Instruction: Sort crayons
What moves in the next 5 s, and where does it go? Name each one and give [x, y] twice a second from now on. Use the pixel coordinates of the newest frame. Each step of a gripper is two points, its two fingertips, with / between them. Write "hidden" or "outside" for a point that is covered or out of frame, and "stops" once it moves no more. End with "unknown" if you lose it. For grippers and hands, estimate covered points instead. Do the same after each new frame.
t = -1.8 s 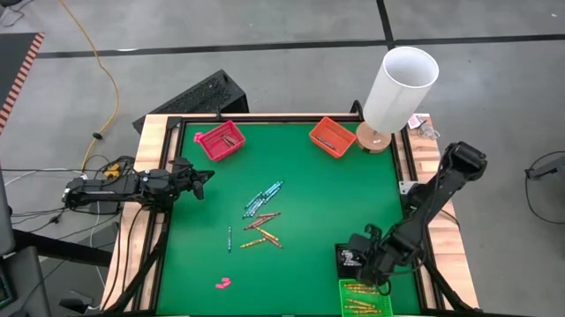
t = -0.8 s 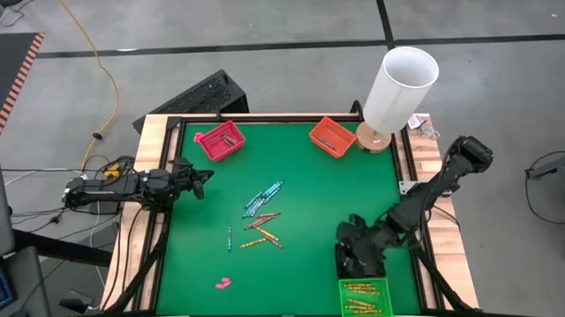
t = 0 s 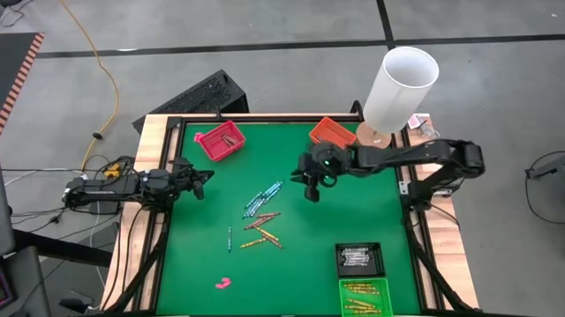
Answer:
blue crayon: [272, 195] [272, 195] [272, 195] [272, 195] [273, 197] [276, 202] [279, 207] stops
robot's right gripper: [290, 180]/[291, 175] [274, 184]/[272, 179] [270, 190]/[266, 183] [272, 192]/[268, 185] [277, 192]/[273, 186] [285, 196]/[283, 189] [279, 192]/[276, 185] [269, 198]/[266, 191] [274, 199]/[272, 192] [275, 195]/[275, 193] [275, 189]/[275, 189]

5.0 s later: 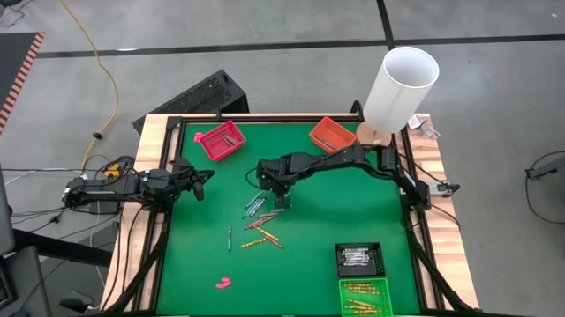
robot's right gripper: [275, 189]/[275, 189] [290, 159]/[290, 159] [324, 133]/[324, 133] [330, 129]/[330, 129] [333, 138]/[336, 135] [313, 150]/[316, 146] [285, 197]/[284, 191] [279, 199]/[278, 193] [281, 202]/[280, 197] [284, 200]/[284, 199] [281, 189]/[281, 189]

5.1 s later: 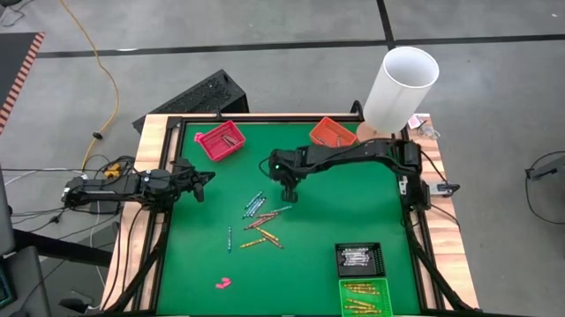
robot's right gripper: [282, 183]/[282, 183] [313, 146]/[313, 146] [331, 134]/[331, 134] [331, 132]/[332, 132] [329, 135]/[333, 132] [316, 150]/[319, 146] [288, 193]/[288, 188] [281, 211]/[281, 206] [281, 212]/[280, 207] [284, 214]/[284, 210] [287, 209]/[287, 209]

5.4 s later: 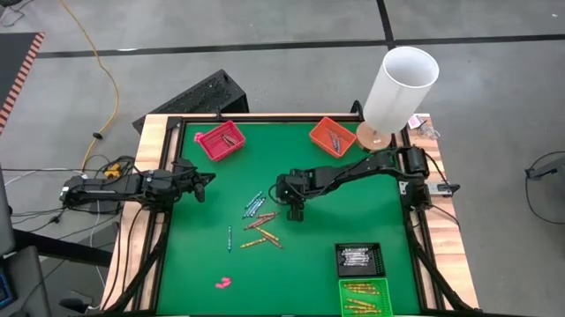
robot's right gripper: [286, 201]/[286, 201] [287, 179]/[287, 179] [301, 157]/[301, 157] [325, 142]/[326, 142] [337, 134]/[338, 134] [333, 139]/[337, 137] [293, 144]/[296, 141] [258, 169]/[258, 164] [250, 181]/[250, 177] [249, 193]/[247, 189] [251, 203]/[249, 199]

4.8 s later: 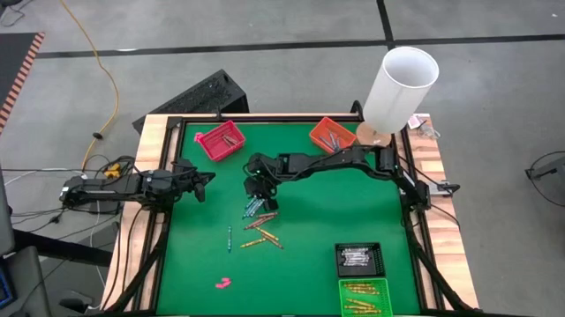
blue crayon: [253, 200] [253, 200] [253, 200] [253, 200] [254, 201] [255, 195] [256, 186] [257, 177] hidden hidden hidden
robot's right gripper: [249, 198]/[248, 194] [250, 203]/[248, 199] [250, 205]/[248, 201] [252, 199]/[250, 195] [255, 201]/[253, 197] [258, 201]/[256, 197] [262, 196]/[262, 196] [260, 189]/[260, 189] [268, 156]/[268, 156] [291, 135]/[291, 135] [317, 130]/[317, 130]

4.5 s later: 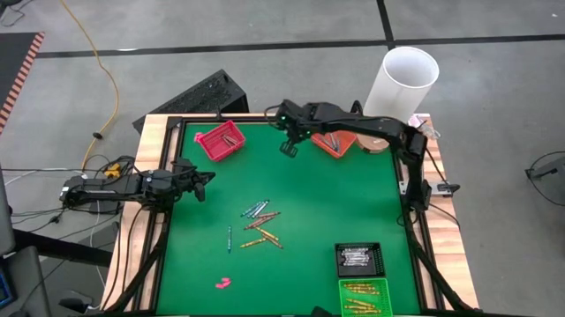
blue crayon: hidden hidden [325, 129] [326, 129] hidden hidden hidden [330, 143] [330, 143] hidden hidden
robot's right gripper: [291, 135]/[291, 135] [317, 130]/[317, 130] [328, 130]/[328, 130] [324, 130]/[324, 130] [329, 136]/[329, 136] [331, 138]/[331, 138] [332, 139]/[333, 138] [323, 136]/[327, 134] [299, 130]/[302, 127] [281, 154]/[282, 149] [256, 174]/[256, 169]

